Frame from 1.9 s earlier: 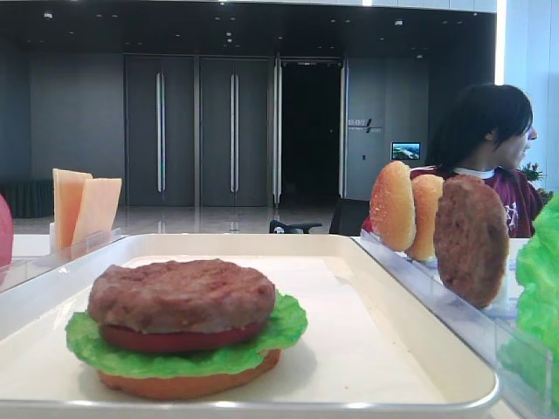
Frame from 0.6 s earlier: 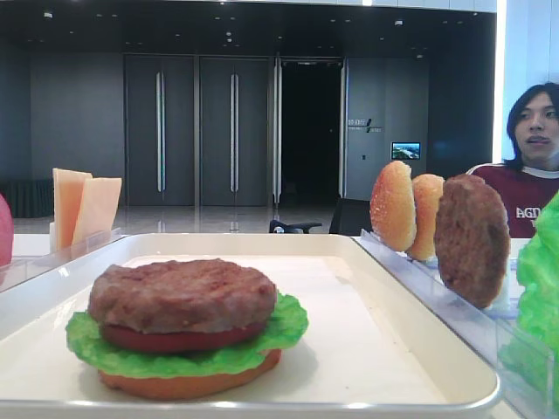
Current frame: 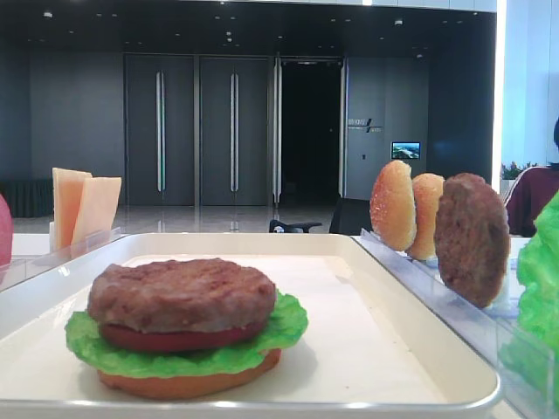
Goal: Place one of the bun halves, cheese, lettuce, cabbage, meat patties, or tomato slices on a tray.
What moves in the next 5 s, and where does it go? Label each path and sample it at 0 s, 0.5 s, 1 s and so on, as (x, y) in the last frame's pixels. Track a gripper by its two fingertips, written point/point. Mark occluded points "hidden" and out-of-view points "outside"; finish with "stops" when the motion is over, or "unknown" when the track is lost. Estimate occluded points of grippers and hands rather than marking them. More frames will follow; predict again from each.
robot's left gripper: outside outside outside outside outside outside (21, 135)/(72, 131) (64, 142)/(111, 136) (93, 170)/(137, 164) (84, 195)/(128, 193) (80, 200)/(110, 200)

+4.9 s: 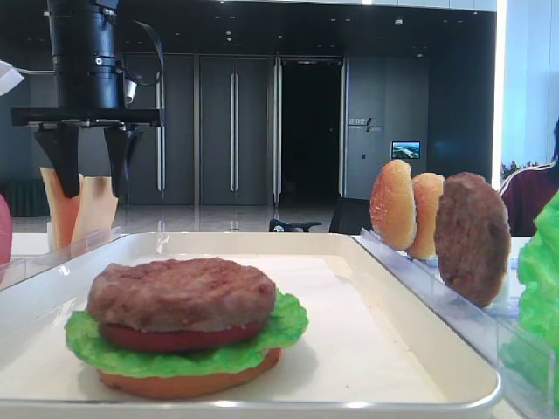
pale orange cheese slice: (94, 216) (91, 216) (120, 190) (169, 151) (200, 110) (218, 66) (236, 23) (190, 120) (183, 176) (174, 223) (155, 244)
robot's left gripper: (76, 199)/(117, 199) (92, 202)/(96, 202) (117, 176)/(120, 176) (158, 124)/(161, 123) (205, 114)/(208, 113) (242, 49)/(245, 46) outside (172, 83)/(176, 76) (172, 169)/(175, 164) (170, 183)/(174, 178) (130, 224)/(141, 214)

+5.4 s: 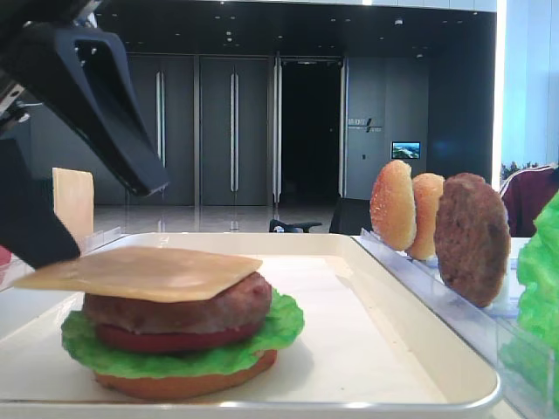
robot's left gripper: (82, 264)/(157, 198) (10, 166)/(86, 142) outside/(26, 103) outside/(13, 104) outside/(10, 104) outside/(4, 104) outside outside outside outside outside

